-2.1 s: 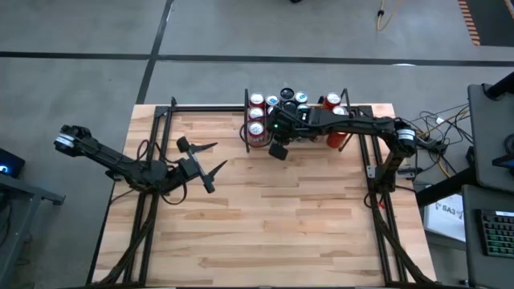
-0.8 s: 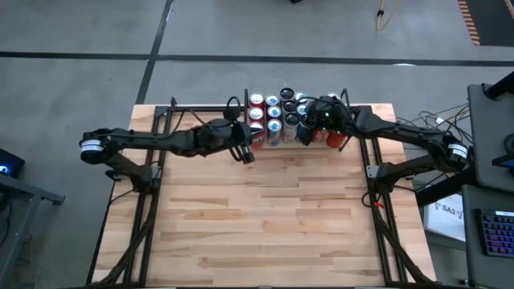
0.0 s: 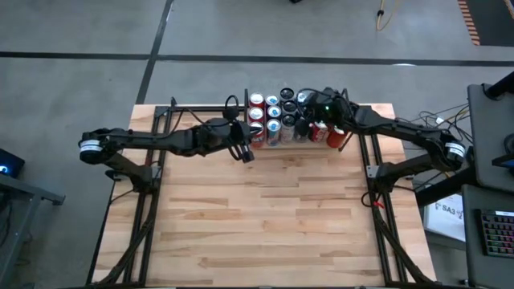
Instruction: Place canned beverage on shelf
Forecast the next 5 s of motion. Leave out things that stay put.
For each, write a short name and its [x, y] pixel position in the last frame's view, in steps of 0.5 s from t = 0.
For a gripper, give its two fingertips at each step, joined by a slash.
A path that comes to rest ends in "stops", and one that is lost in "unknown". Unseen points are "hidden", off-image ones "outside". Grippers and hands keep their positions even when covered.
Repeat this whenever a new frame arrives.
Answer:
robot's left gripper: [261, 129]/[261, 129] [260, 128]/[260, 128] [260, 128]/[260, 128] [259, 129]/[259, 129] [259, 129]/[259, 129] [260, 131]/[260, 131] [260, 141]/[260, 141] stops
robot's right gripper: [299, 107]/[299, 107] [296, 106]/[296, 106] [291, 114]/[291, 114] [290, 124]/[290, 124] [293, 124]/[293, 124] [307, 123]/[307, 123] [307, 121]/[307, 121] [304, 123]/[304, 123] [305, 126]/[305, 126] [315, 117]/[315, 117] [320, 122]/[320, 122]

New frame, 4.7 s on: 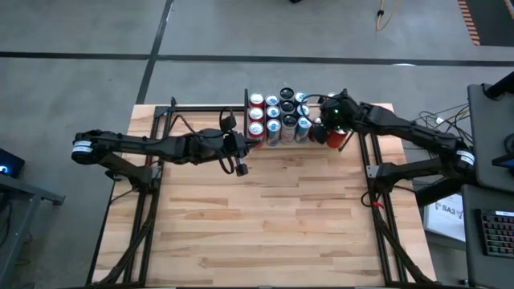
robot's right gripper: [320, 117]/[320, 117] [320, 123]/[320, 123] [320, 126]/[320, 126] [321, 128]/[321, 128] [332, 127]/[332, 127] [336, 130]/[336, 130] [339, 128]/[339, 128] [336, 127]/[336, 127] [336, 122]/[336, 122] [339, 113]/[339, 113] [335, 114]/[335, 114]

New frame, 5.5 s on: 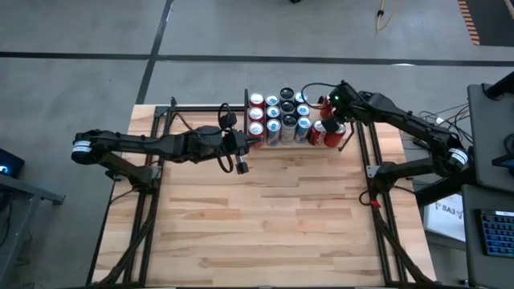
robot's left gripper: [261, 139]/[261, 139] [261, 139]/[261, 139] [259, 137]/[259, 137] [258, 136]/[258, 136] [258, 136]/[258, 136] [252, 138]/[252, 138] [214, 153]/[214, 153] [197, 152]/[197, 152] [198, 157]/[198, 157] [202, 154]/[202, 154] [205, 156]/[205, 156]
robot's right gripper: [337, 113]/[338, 113] [335, 113]/[335, 113] [334, 104]/[334, 104] [331, 100]/[331, 100] [332, 100]/[332, 100] [329, 100]/[329, 100] [320, 139]/[320, 139] [323, 151]/[323, 151] [325, 167]/[325, 167] [324, 169]/[324, 169] [321, 163]/[321, 163]

